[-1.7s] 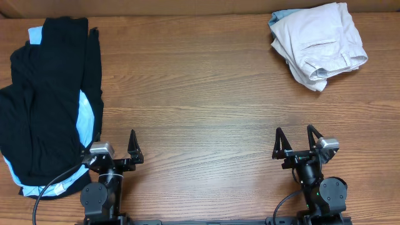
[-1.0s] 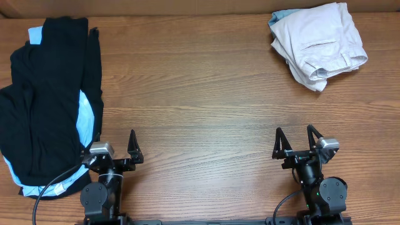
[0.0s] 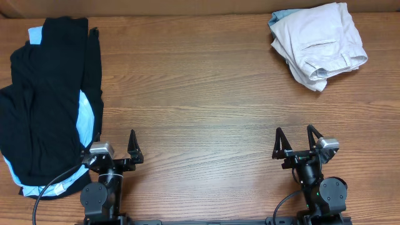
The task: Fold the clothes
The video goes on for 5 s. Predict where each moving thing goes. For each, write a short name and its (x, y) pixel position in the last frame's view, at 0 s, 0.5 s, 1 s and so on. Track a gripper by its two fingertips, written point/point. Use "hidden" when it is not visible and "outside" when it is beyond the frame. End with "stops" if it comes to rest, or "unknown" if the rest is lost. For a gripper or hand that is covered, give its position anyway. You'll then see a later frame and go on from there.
robot's left gripper: (100, 134)/(132, 130) (100, 134)/(132, 130) (100, 134)/(132, 130) (100, 134)/(132, 130) (100, 134)/(132, 130) (100, 134)/(132, 130) (100, 134)/(132, 130) (100, 134)/(132, 130) (105, 132)/(138, 132) (94, 118)/(130, 116) (84, 86)/(119, 81)
robot's right gripper: (279, 130)/(310, 127) (279, 130)/(310, 127) (279, 130)/(310, 127) (279, 130)/(310, 127) (279, 130)/(310, 127) (279, 130)/(310, 127) (279, 130)/(310, 127) (279, 130)/(310, 127) (272, 135)/(301, 129) (281, 118)/(315, 111) (253, 86)/(280, 82)

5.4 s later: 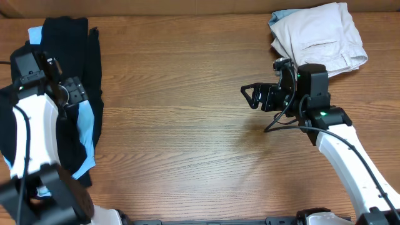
black t-shirt: (47, 101) (47, 101) (47, 101) (47, 101) (80, 76) (140, 82) (164, 92) (169, 94) (169, 94) (182, 98) (202, 102)
robot's left gripper: (58, 103)/(82, 93) (67, 109)/(75, 107) (56, 117)/(64, 114) (71, 106)/(71, 106) (167, 66)/(167, 66) (261, 121)/(261, 121) (246, 84)/(272, 100) (146, 30)/(177, 31) (120, 33)/(151, 32) (119, 33)/(150, 32) (120, 38)/(150, 39)
robot's right gripper: (243, 93)/(263, 90) (244, 94)/(261, 93) (244, 93)/(262, 92) (248, 91)/(261, 90) (275, 81)/(288, 82) (330, 91)/(345, 96) (331, 96)/(347, 102) (248, 102)/(265, 100) (208, 137)/(222, 130) (249, 136)/(249, 136) (312, 126)/(315, 127)

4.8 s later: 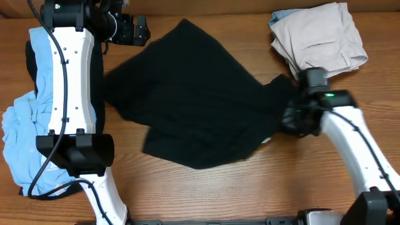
black t-shirt: (196, 101) (211, 104) (211, 104) (212, 104) (214, 104) (213, 103) (191, 104) (189, 104) (189, 104) (197, 107) (202, 109)
robot's left gripper: (119, 35)/(150, 36) (117, 57)/(147, 56) (92, 80)/(118, 71) (108, 105)/(129, 97) (114, 104)/(119, 102) (115, 98)/(116, 98) (90, 48)/(90, 48) (91, 50)/(91, 50) (92, 54)/(92, 54) (97, 61)/(98, 61) (129, 80)/(129, 80)
robot's right gripper: (296, 126)/(296, 126) (299, 116)/(310, 122) (258, 132)/(271, 133) (246, 140)/(261, 141) (242, 140)/(256, 141) (234, 151)/(248, 151) (232, 163)/(245, 163) (231, 152)/(243, 152) (238, 154)/(238, 154) (270, 147)/(270, 147) (301, 125)/(301, 125)

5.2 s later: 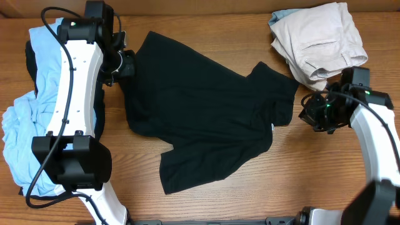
black t-shirt: (202, 109) (202, 109) (201, 109) (201, 109) (201, 109) (205, 107) (212, 104) (212, 103) (212, 103) (212, 101) (213, 92)
robot's left gripper: (129, 79)/(129, 79) (123, 73)/(124, 73) (115, 65)/(115, 65) (114, 64)/(114, 64) (113, 60)/(114, 60) (119, 68)/(119, 68) (124, 76)/(124, 76) (128, 74)/(128, 74) (127, 72)/(128, 72) (126, 71)/(126, 71) (102, 58)/(102, 58)
robot's right gripper: (301, 118)/(302, 119) (270, 122)/(273, 123) (251, 137)/(255, 137) (246, 138)/(250, 138) (230, 160)/(239, 159) (239, 154)/(253, 156) (271, 127)/(281, 132) (236, 143)/(252, 143) (212, 181)/(235, 170) (222, 179)/(227, 176) (257, 147)/(257, 147)

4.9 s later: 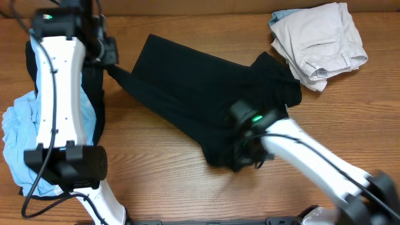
black t-shirt: (212, 95) (219, 76) (181, 114) (186, 152) (193, 102) (199, 29) (208, 23) (199, 55) (198, 70) (200, 105) (201, 103)
robot's left gripper: (108, 65)/(108, 65) (69, 27)/(70, 27) (11, 66)/(11, 66) outside outside outside (98, 17)/(98, 17) (104, 50)/(104, 50) (104, 99)/(104, 99) (113, 154)/(113, 154) (109, 140)/(110, 140)
robot's right gripper: (252, 161)/(252, 161) (339, 74)/(339, 74) outside outside outside outside (299, 12)/(299, 12) (294, 57)/(294, 57) (305, 106)/(305, 106) (304, 167)/(304, 167) (295, 133)/(295, 133)

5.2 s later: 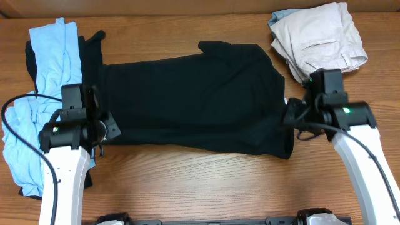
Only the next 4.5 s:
black t-shirt: (201, 102) (201, 100) (201, 100) (200, 99) (200, 99) (200, 99) (204, 115) (205, 120) (206, 126) (206, 130)
robot's left gripper: (107, 128)/(107, 128) (114, 122)/(114, 121) (116, 119)/(116, 118) (94, 112)/(124, 103) (112, 135)/(141, 127) (118, 134)/(145, 126) (118, 153)/(146, 145) (120, 179)/(149, 169) (107, 111)/(137, 105) (93, 86)/(122, 83)
robot's right gripper: (287, 116)/(287, 116) (269, 92)/(269, 92) (264, 80)/(267, 80) (260, 80)/(281, 82) (245, 123)/(265, 125) (246, 131)/(266, 133) (254, 152)/(276, 155) (260, 157)/(284, 162) (251, 92)/(279, 89) (243, 91)/(269, 88)

